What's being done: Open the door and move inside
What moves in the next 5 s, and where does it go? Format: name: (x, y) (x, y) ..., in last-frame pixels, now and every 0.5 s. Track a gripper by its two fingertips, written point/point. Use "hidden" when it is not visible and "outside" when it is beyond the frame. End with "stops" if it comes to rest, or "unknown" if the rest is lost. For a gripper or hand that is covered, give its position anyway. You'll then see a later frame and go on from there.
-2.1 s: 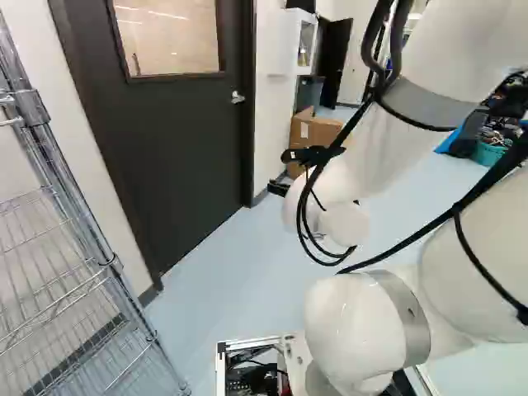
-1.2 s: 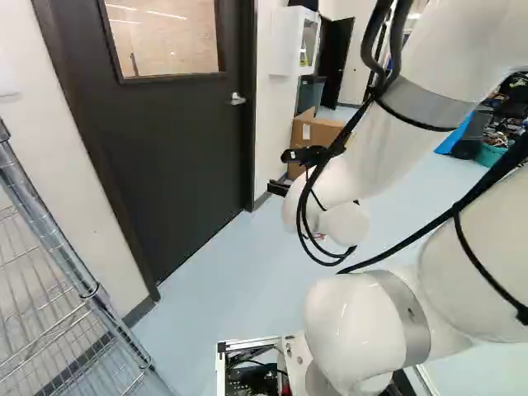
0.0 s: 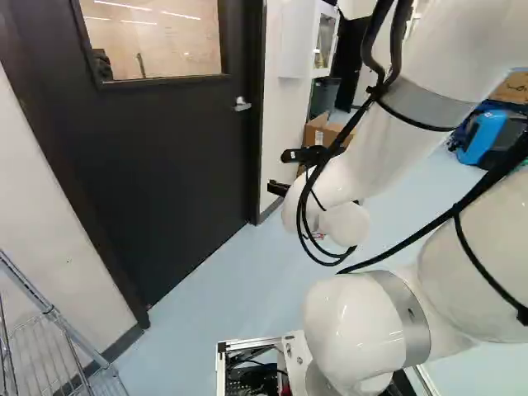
dark door with window: (158, 127) (183, 128) (208, 128) (214, 131) (191, 136) (175, 139) stops
robot's right gripper: (273, 179)/(309, 178) (273, 179)/(309, 178) (273, 179)/(309, 178) (273, 179)/(309, 178) (273, 179)/(309, 178) (273, 179)/(309, 178) (273, 176)/(309, 175) (273, 165)/(309, 164) (272, 152)/(308, 151) (272, 140)/(307, 139) (271, 127)/(306, 127)

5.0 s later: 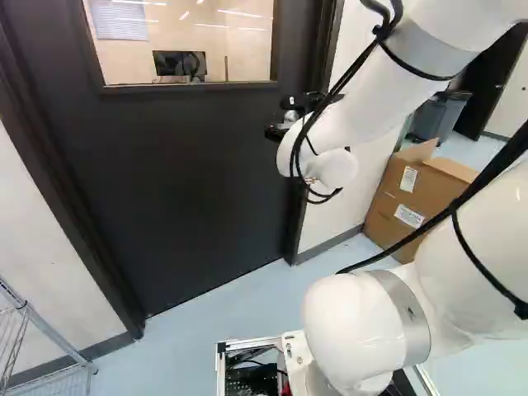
robot's right gripper: (271, 127)/(306, 127) (269, 115)/(304, 115) (265, 113)/(299, 113) (258, 119)/(291, 117) (251, 116)/(284, 114) (251, 125)/(283, 123) (251, 134)/(282, 132) (251, 143)/(281, 140) (251, 149)/(281, 147) (258, 147)/(290, 144) (261, 139)/(295, 137)

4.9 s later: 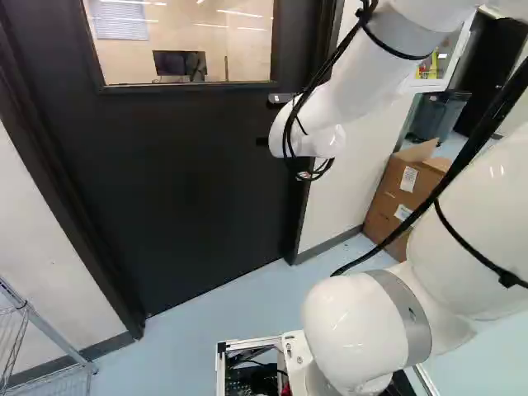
robot's right gripper: (261, 141)/(294, 138) (262, 131)/(296, 129) (262, 120)/(296, 119) (261, 114)/(294, 113) (259, 119)/(291, 118) (259, 128)/(290, 127) (259, 137)/(289, 135) (259, 142)/(288, 141) (259, 140)/(289, 143) (256, 139)/(284, 147) (248, 137)/(274, 146)

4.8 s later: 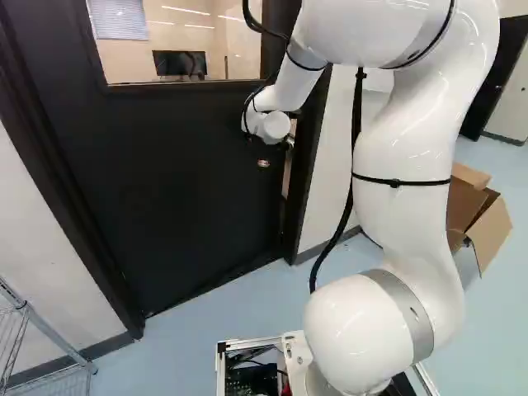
dark door with window: (169, 135) (166, 133) (163, 131) (160, 130) (155, 128) (150, 126) (146, 125) stops
robot's right gripper: (252, 138)/(279, 147) (242, 136)/(268, 144) (232, 134)/(258, 142) (216, 135)/(244, 138) (199, 138)/(226, 135) (188, 140)/(214, 133) (188, 140)/(214, 133) (193, 143)/(220, 135) (202, 144)/(230, 139) (212, 146)/(242, 143) (224, 148)/(254, 147)

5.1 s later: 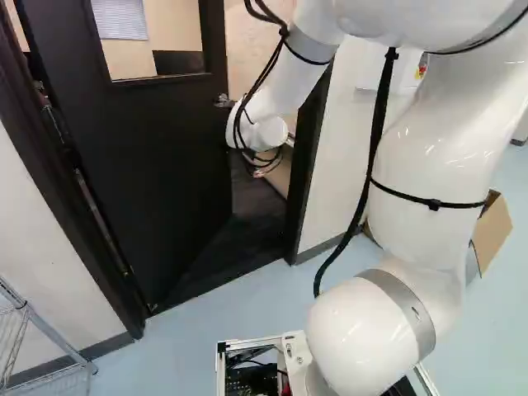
dark door with window: (144, 125) (144, 125) (144, 125) (144, 125) (146, 126) (146, 129) (155, 131) (169, 132) (180, 134) (183, 139) (184, 140)
robot's right gripper: (226, 148)/(257, 148) (237, 147)/(269, 150) (243, 144)/(276, 144) stops

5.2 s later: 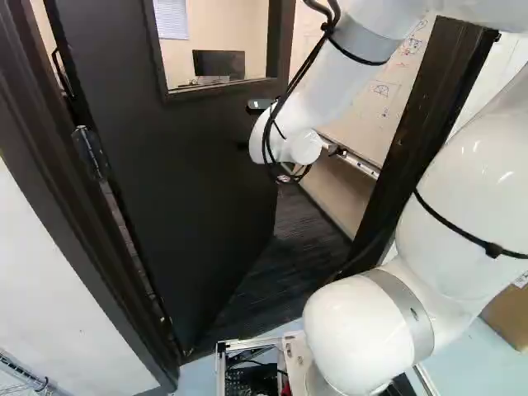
dark door with window: (185, 141) (185, 141) (178, 139) (169, 136) (160, 134) (151, 132) (141, 131) (133, 130) (125, 130) (119, 130) (119, 130)
robot's right gripper: (242, 143)/(274, 141) (237, 142)/(269, 139) (229, 140)/(260, 137) (215, 140)/(246, 135) (201, 139)/(231, 133) (186, 139)/(216, 131) (172, 140)/(201, 129) (159, 141)/(186, 128) (147, 140)/(175, 126) (148, 140)/(175, 126) (159, 141)/(186, 127)

